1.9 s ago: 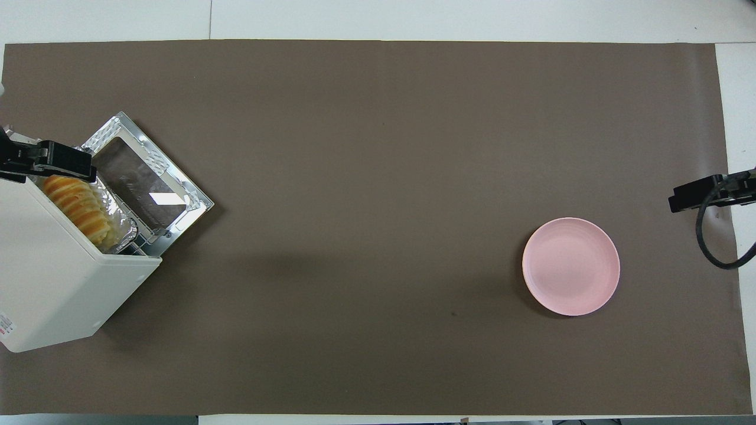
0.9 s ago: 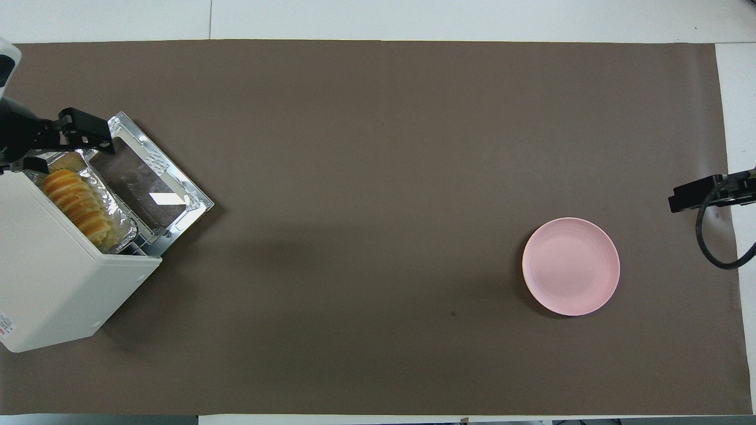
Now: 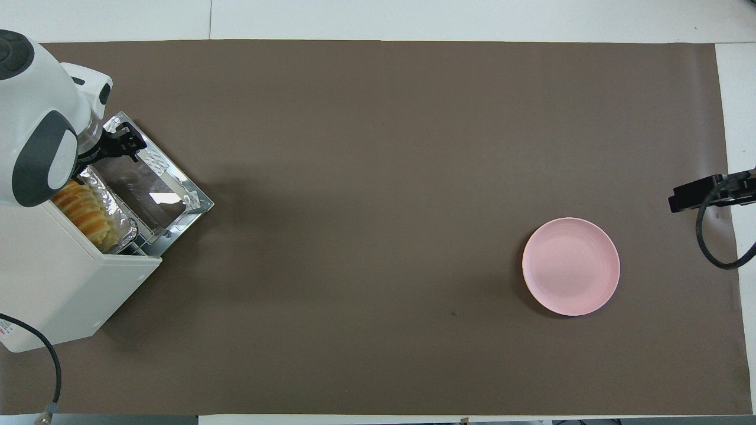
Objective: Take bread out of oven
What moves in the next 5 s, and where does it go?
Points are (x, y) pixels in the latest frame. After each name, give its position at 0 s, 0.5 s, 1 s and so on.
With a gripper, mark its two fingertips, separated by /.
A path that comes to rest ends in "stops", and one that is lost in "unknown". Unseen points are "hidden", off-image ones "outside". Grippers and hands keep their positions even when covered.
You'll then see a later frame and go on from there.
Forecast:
foil tray: (80, 208) (80, 208) (83, 206) (94, 193) (153, 150) (284, 129) (377, 172) (389, 196) stops
golden ridged bread loaf: (79, 210) (79, 210) (82, 209) (86, 208) hidden (285, 125) (375, 167) (386, 189) stops
robot's left gripper: (129, 156)/(78, 178) (143, 164)/(97, 187) (154, 183)/(113, 207) (144, 199)/(134, 204) (179, 162)/(178, 163) (316, 168)/(315, 168) (403, 211)/(402, 211) (413, 216)/(403, 216) (390, 158)/(341, 167) (180, 115)/(121, 133) (106, 166)/(39, 177)
robot's right gripper: (740, 197)/(675, 204) (740, 197)/(675, 204) (740, 197)/(675, 204) (740, 197)/(675, 204) (739, 198)/(674, 205) (744, 198)/(679, 205) (744, 198)/(679, 205) (744, 199)/(679, 205) (729, 196)/(664, 202) (584, 185)/(526, 181) (476, 193)/(429, 181)

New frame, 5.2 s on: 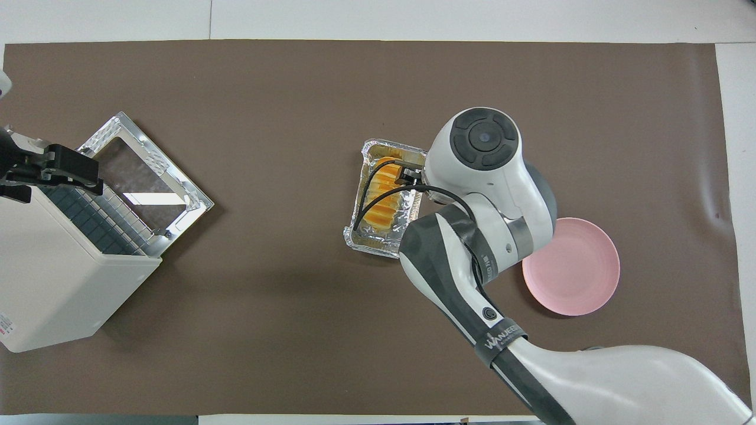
foil tray: (389, 198) (389, 198) (389, 198) (394, 199) (433, 170) (491, 140) (530, 137) (540, 133) stops
golden ridged bread loaf: (384, 194) (384, 194) (384, 194) (391, 195) (430, 166) (486, 136) (520, 133) (528, 131) stops
robot's left gripper: (95, 185)/(27, 193) (104, 196)/(37, 203) (100, 196)/(34, 203) (97, 196)/(31, 204) stops
robot's right gripper: (459, 199)/(414, 186) (447, 207)/(407, 195) (438, 206)/(417, 200) (425, 202)/(424, 202) (449, 171)/(448, 171) (541, 133)/(540, 133) (561, 131)/(560, 131) (567, 128)/(566, 128) (576, 128)/(557, 127) (590, 123)/(547, 124) (569, 128)/(526, 130)

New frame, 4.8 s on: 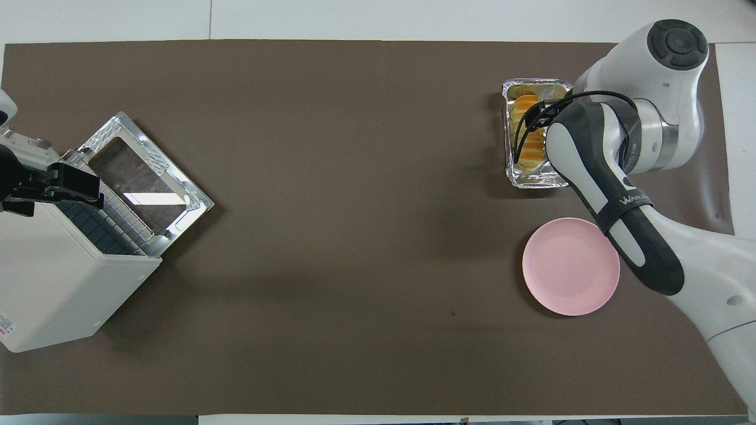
golden ridged bread loaf: (527, 131) (528, 131) (530, 130) (536, 128) (541, 129) (558, 147) (570, 195) (568, 242) (566, 262) (558, 266) (556, 267)
robot's right gripper: (576, 125)/(533, 127) (561, 135)/(520, 136) (546, 138)/(527, 139) (542, 136)/(537, 136) (546, 135)/(542, 135) (565, 142)/(560, 143) (576, 207)/(571, 207) (573, 262)/(568, 262) (568, 274)/(564, 273) (576, 273)/(555, 272) (598, 260)/(552, 259)

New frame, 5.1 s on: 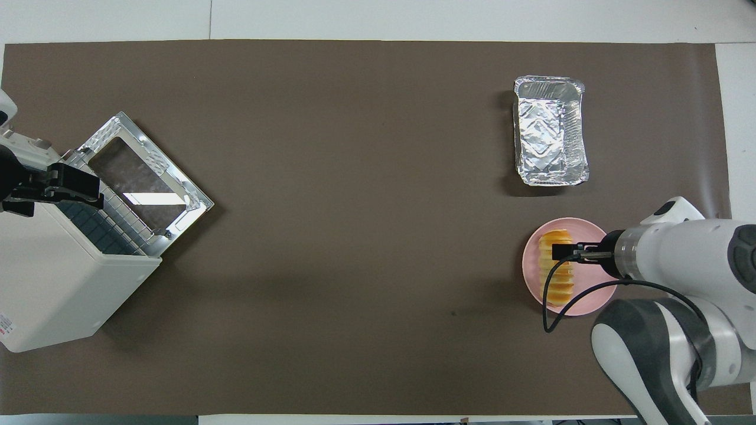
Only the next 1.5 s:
robot's right gripper: (605, 253)/(558, 252) (670, 217)/(612, 221) (732, 214)/(666, 224) (735, 200)/(668, 210)

